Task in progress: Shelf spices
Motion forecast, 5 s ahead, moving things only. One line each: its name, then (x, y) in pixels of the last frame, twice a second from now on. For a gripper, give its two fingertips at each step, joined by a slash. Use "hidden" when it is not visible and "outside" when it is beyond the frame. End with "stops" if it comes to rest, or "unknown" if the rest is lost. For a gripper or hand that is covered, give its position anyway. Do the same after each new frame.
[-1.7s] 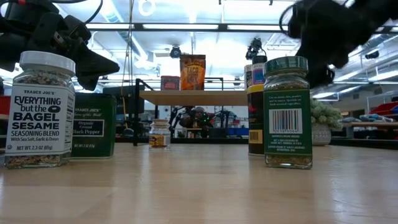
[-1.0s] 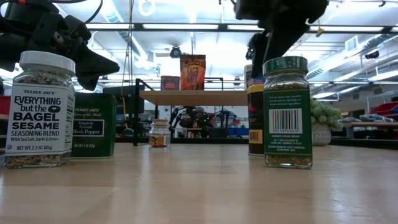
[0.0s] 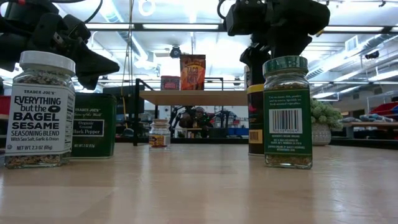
dark spice jar with yellow lid: (262, 119) (262, 119) (262, 119) (256, 99) (243, 67) (231, 52) (228, 61) (228, 68) (228, 72) stops
robot's right gripper: (273, 86)/(256, 95) (272, 89)/(256, 97) (266, 89)/(255, 96) (261, 78)/(251, 85) (242, 34)/(241, 44) (234, 35)/(238, 41) (226, 43)/(232, 49) (226, 54)/(232, 60) (224, 55)/(231, 61) (223, 44)/(230, 50) outside/(258, 10)

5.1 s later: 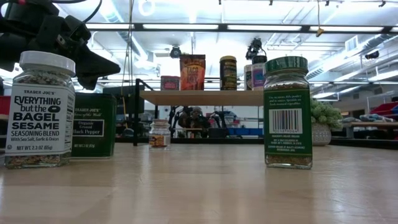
robot's right gripper: outside (315, 14)/(315, 14) (266, 71)/(266, 71) (220, 75)/(220, 75) (224, 58)/(224, 58) (223, 62)/(223, 62) (229, 58)/(229, 58) (228, 69)/(228, 69) (228, 74)/(228, 74) (227, 77)/(227, 77) (223, 67)/(223, 67)

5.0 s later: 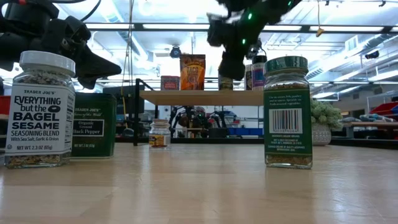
robot's right gripper: (223, 67)/(223, 67) (258, 31)/(258, 31) (307, 28)/(307, 29) (334, 52)/(334, 53) (346, 72)/(349, 76) (363, 68)/(366, 79) (306, 37)/(308, 50) (208, 22)/(210, 40) (134, 73)/(139, 81) (97, 100)/(107, 106) (100, 100)/(105, 103)

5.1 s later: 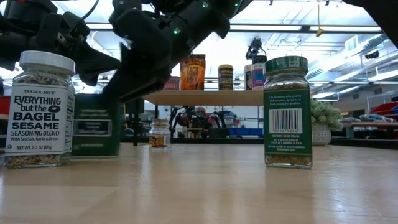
green black pepper tin: (95, 126) (114, 97) (134, 68) (154, 39) (154, 42) (154, 45) (154, 47) stops
robot's left gripper: (121, 64)/(120, 62) (122, 55)/(121, 53) (123, 54)/(121, 48) (125, 44)/(120, 36) (129, 43)/(121, 30) (146, 42)/(140, 30) (152, 36)/(146, 23) (151, 34)/(147, 24) stops
robot's right gripper: (103, 99)/(109, 103) (140, 56)/(142, 63) (162, 11)/(164, 18) (160, 21)/(162, 28) (156, 16)/(159, 24) (158, 22)/(161, 29) (159, 27)/(161, 34) (159, 28)/(162, 35) (158, 27)/(161, 34) (157, 26)/(160, 33) (158, 27)/(162, 36)

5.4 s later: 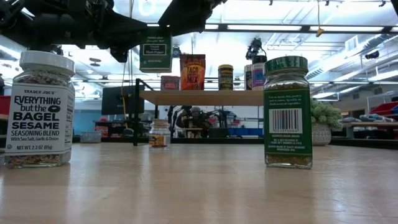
green black pepper tin: (156, 50) (159, 53) (163, 53) (158, 60) (165, 65) (169, 73) (165, 78) (165, 81) stops
robot's left gripper: (151, 35)/(147, 26) (153, 38)/(151, 31) (159, 37)/(158, 31) (152, 46)/(152, 40) (164, 55)/(164, 51) (165, 62)/(166, 58) (162, 67)/(163, 63) (161, 71)/(162, 67) (161, 72)/(162, 67) (158, 60)/(160, 55) (148, 25)/(143, 14)
robot's right gripper: (160, 25)/(165, 36) outside/(202, 5) (239, 1)/(238, 15) (284, 37)/(285, 52) (284, 60)/(287, 77) (283, 60)/(285, 76) (280, 62)/(283, 76) stops

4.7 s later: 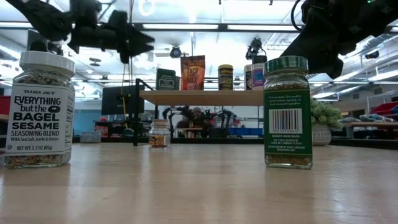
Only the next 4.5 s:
robot's left gripper: (154, 47)/(155, 40) (142, 24)/(137, 13) (118, 45)/(111, 33) (117, 51)/(111, 40) (117, 56)/(110, 46) (117, 51)/(111, 41) (117, 51)/(111, 41) (117, 52)/(111, 41) (117, 51)/(111, 41) (117, 47)/(111, 37)
robot's right gripper: (279, 62)/(283, 75) (280, 63)/(282, 74) (279, 64)/(281, 73) (278, 64)/(279, 67) (276, 64)/(276, 64) (277, 66)/(277, 66) (272, 67)/(272, 68) (263, 57)/(263, 57) stops

